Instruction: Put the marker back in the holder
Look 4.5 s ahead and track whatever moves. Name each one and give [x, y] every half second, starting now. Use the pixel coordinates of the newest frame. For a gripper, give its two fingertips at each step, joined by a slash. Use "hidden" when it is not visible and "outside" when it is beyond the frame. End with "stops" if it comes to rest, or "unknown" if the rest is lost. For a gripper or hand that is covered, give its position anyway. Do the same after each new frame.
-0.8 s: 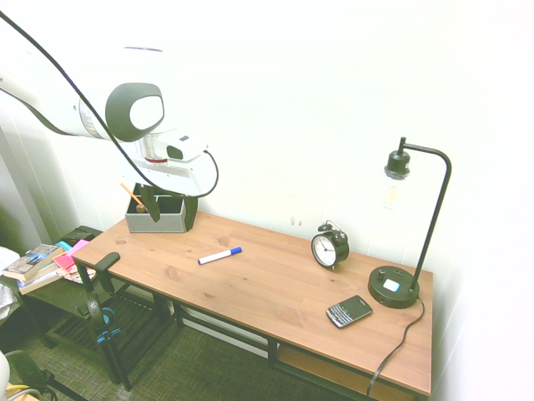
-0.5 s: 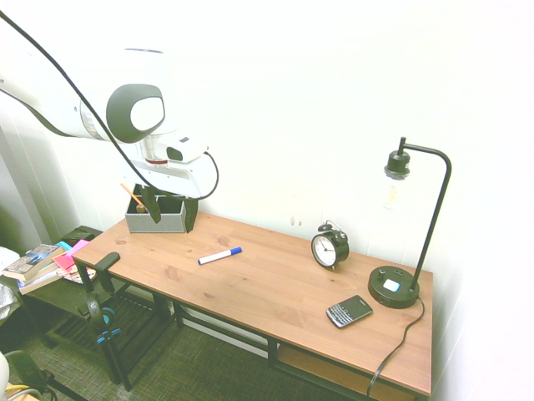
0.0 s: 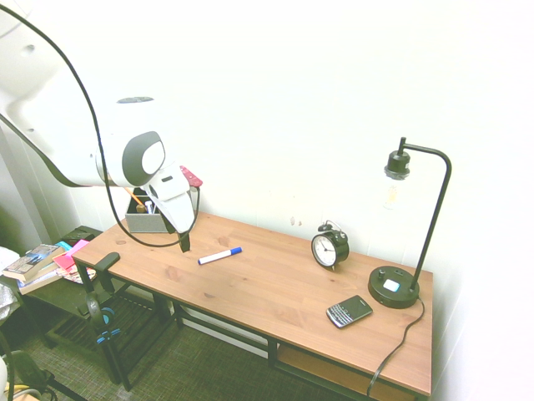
white marker with blue cap: [220, 256] [220, 256] [220, 256] [220, 256] [219, 255] [210, 245] [171, 207] [155, 200] [164, 207] [165, 213]
gripper: [185, 246]/[171, 229] [197, 267]/[188, 249] [207, 265]/[199, 247] [210, 261]/[203, 247] [210, 260]/[206, 251] [205, 252]/[204, 250] [156, 196]/[155, 194] [143, 197]/[143, 195] [154, 203]/[154, 201] [156, 205]/[156, 200]

